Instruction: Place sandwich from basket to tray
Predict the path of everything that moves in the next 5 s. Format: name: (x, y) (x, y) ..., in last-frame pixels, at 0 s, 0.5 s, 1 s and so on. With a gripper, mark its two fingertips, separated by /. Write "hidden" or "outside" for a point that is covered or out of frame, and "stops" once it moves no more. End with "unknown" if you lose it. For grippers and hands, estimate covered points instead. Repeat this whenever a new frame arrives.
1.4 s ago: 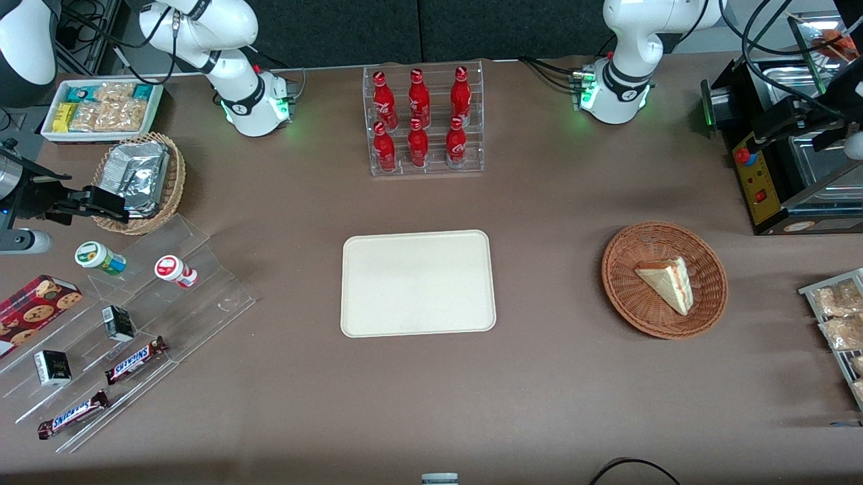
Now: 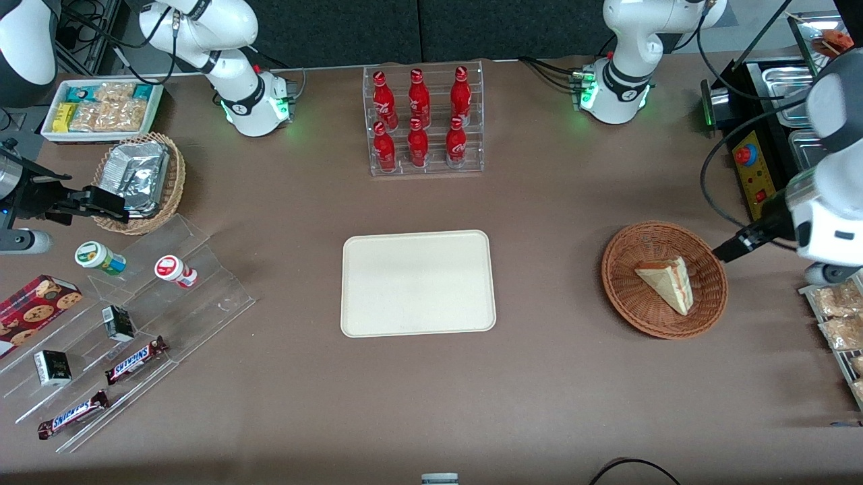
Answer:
triangular sandwich: (669, 283) (669, 283) (669, 283) (669, 283) (669, 283) (669, 283) (669, 284) (669, 284) (661, 275) (653, 265) (603, 261)
gripper: (718, 254)/(756, 228) (689, 269)/(720, 244) (681, 269)/(708, 245) (681, 274)/(706, 250) (669, 282)/(693, 259) (655, 281)/(679, 258) (653, 279)/(677, 257) (656, 276)/(672, 262) (667, 276)/(672, 271) (672, 245)/(681, 240) (583, 225)/(593, 221)

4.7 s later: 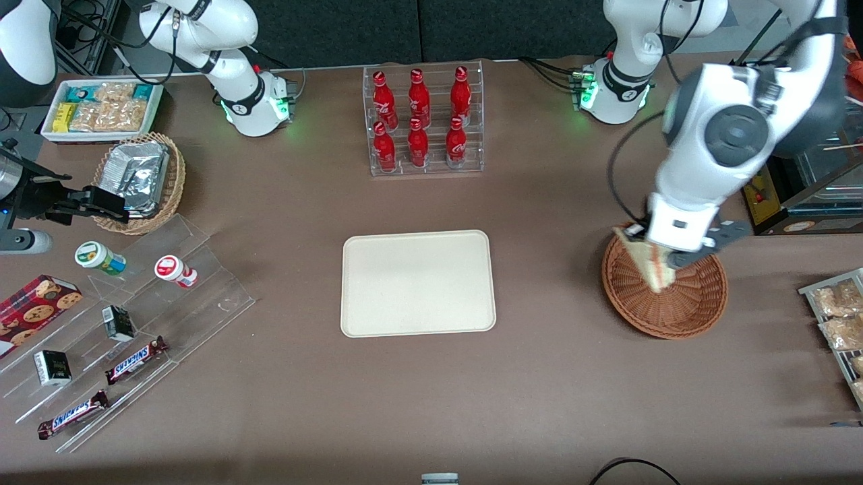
triangular sandwich: (649, 260) (563, 262) (477, 265) (441, 273) (440, 283) (439, 288) (437, 286) stops
gripper: (642, 237)/(651, 232) (536, 221)/(545, 218) (457, 230)/(465, 229) (438, 244)/(445, 244) (435, 257)/(442, 257) (436, 264)/(444, 263) (430, 263)/(444, 262) (415, 262)/(452, 259) (451, 249)/(495, 238) (545, 224)/(591, 203) (661, 194)/(714, 175)

